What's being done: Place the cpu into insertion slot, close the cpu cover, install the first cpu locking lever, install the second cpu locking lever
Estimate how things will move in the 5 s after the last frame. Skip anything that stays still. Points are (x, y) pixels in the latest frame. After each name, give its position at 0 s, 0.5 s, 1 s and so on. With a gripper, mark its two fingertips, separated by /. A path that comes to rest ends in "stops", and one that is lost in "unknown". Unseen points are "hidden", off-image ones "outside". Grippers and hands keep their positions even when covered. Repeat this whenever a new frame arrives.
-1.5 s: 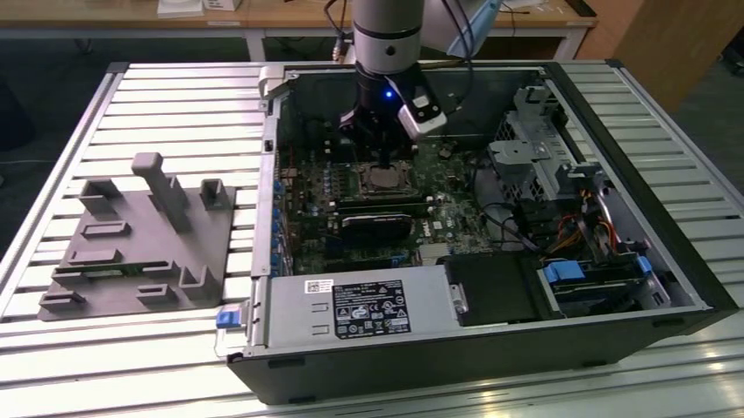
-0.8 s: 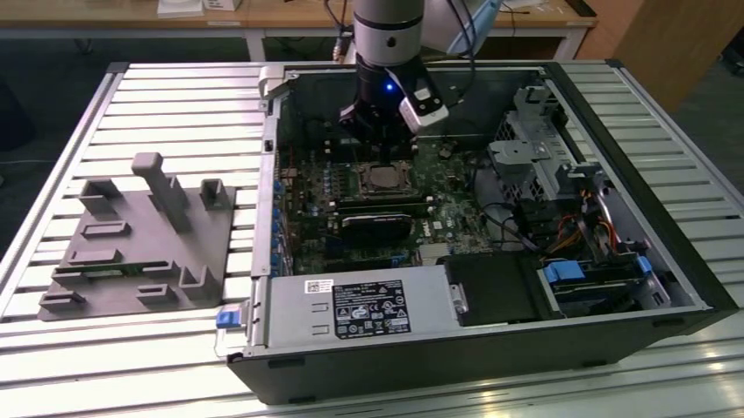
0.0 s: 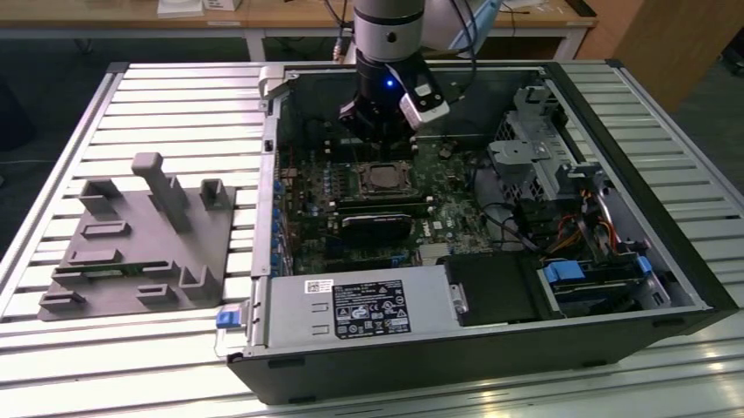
gripper: (386, 166)/(385, 166) (385, 166)/(385, 166) (383, 166)/(383, 166) (381, 166)/(380, 166) (373, 166)/(373, 166) (369, 167)/(369, 167) (364, 167)/(364, 167) (358, 167)/(358, 167) (352, 167)/(352, 167) (348, 163)/(348, 163) (345, 156)/(344, 156)

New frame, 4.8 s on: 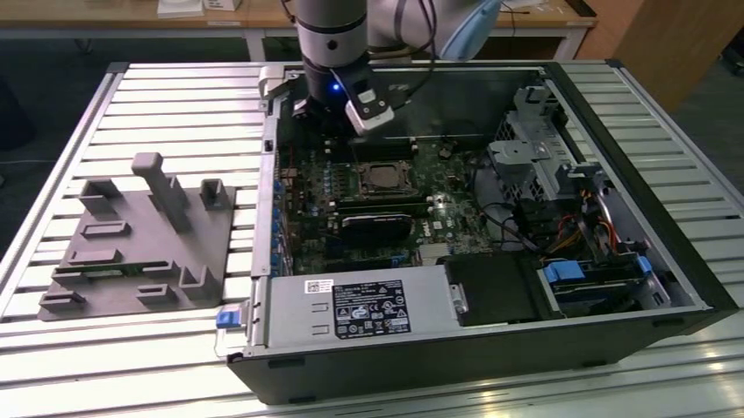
metal cpu locking lever: (355, 152) (355, 152) (355, 152) (355, 152) (356, 151) (363, 151) (369, 151) (372, 153) stops
gripper: (346, 159)/(346, 159) (343, 151)/(342, 151) (341, 146)/(341, 147) (344, 146)/(343, 146) (350, 146)/(349, 146) (357, 146)/(357, 146) (366, 145)/(365, 145) (375, 145)/(374, 145) (384, 144)/(383, 144) stops

